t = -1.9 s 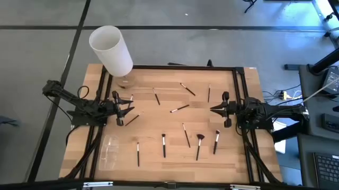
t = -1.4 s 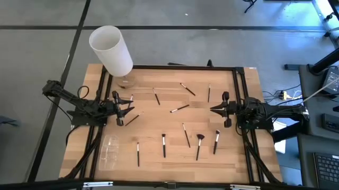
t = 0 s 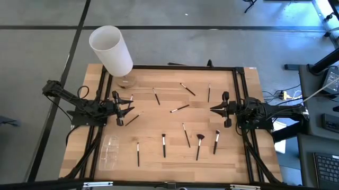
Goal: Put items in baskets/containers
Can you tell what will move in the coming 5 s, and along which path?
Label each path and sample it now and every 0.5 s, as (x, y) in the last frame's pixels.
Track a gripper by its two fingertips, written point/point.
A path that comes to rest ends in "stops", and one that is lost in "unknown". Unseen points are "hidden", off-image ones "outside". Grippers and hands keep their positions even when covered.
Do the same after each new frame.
thin black makeup brush: (188, 89) (188, 89) (188, 89) (188, 89) (188, 89) (189, 89) (190, 88) (190, 88) (182, 91) (173, 96) (172, 99)
robot's left gripper: (134, 102)/(135, 107) (134, 102)/(135, 107) (133, 99)/(134, 104) (130, 96)/(132, 102) (132, 100)/(133, 105) (134, 102)/(136, 106) (132, 99)/(134, 103) (134, 102)/(136, 106) (133, 99)/(136, 102) (146, 96)/(148, 100) (165, 93)/(168, 99)
robot's right gripper: (210, 110)/(210, 109) (210, 110)/(210, 108) (213, 94)/(213, 93) (202, 85)/(203, 84) (189, 87)/(191, 85) (187, 88)/(189, 85) (191, 92)/(192, 91) (190, 92)/(190, 91) (178, 88)/(178, 87) (172, 95)/(172, 94) (171, 101)/(171, 100)

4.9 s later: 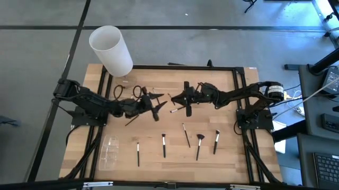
thin black makeup brush: (172, 99) (172, 101) (172, 102) (172, 102) (172, 101) (172, 102) (172, 102) (171, 101) (161, 102) (137, 117) (113, 133)
robot's left gripper: (165, 94)/(168, 100) (169, 96)/(171, 102) (170, 98)/(171, 102) (170, 98)/(171, 104) (170, 97)/(171, 103) (175, 99)/(175, 104) (175, 98)/(176, 102) (175, 99)/(175, 100) (160, 99)/(160, 99) (130, 123)/(130, 124) (118, 129)/(119, 129)

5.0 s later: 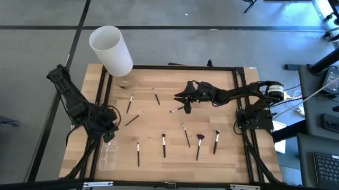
thin black makeup brush: (130, 104) (130, 104) (130, 104) (130, 104) (130, 104) (130, 104) (130, 104) (129, 104) (128, 107) (126, 113) (126, 117)
robot's left gripper: (118, 129)/(119, 129) (116, 131)/(117, 132) (115, 132)/(116, 133) (120, 122)/(122, 126) (125, 104)/(129, 107) (126, 99)/(131, 102) (127, 96)/(132, 98) (129, 100)/(132, 102) (132, 101)/(132, 102) (131, 108)/(132, 109) (128, 116)/(129, 117)

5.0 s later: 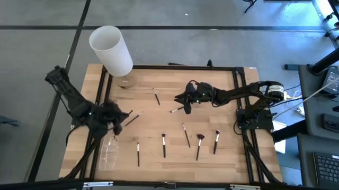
thin black makeup brush: (126, 117) (119, 130) (113, 137) (110, 138) (108, 139) (107, 138) (109, 138) stops
robot's left gripper: (128, 116)/(129, 117) (122, 128)/(122, 129) (117, 135)/(117, 136) (116, 135)/(116, 136) (114, 133)/(116, 137) (111, 127)/(114, 133) (110, 122)/(113, 126) (116, 124)/(118, 128) (117, 127)/(118, 129) (117, 129)/(118, 131) (114, 131)/(115, 133)

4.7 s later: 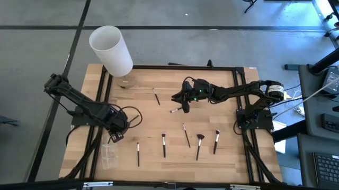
robot's left gripper: (114, 129)/(115, 132) (114, 132)/(114, 133) (114, 133)/(114, 133) (107, 130)/(107, 130) (101, 134)/(101, 135) (96, 134)/(98, 136) (96, 137)/(98, 139) (102, 143)/(104, 146) (100, 144)/(102, 149) (95, 144)/(96, 147) (94, 147)/(94, 147)

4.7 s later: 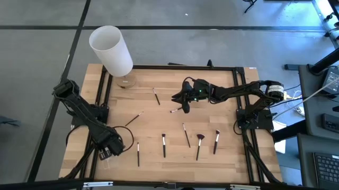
robot's left gripper: (96, 145)/(96, 146) (92, 148)/(92, 148) (94, 144)/(94, 144) (95, 136)/(95, 137) (99, 133)/(99, 134) (99, 132)/(99, 136) (99, 132)/(99, 136) (93, 133)/(93, 135) (95, 133)/(95, 133) (98, 130)/(98, 131) (98, 132)/(98, 132)

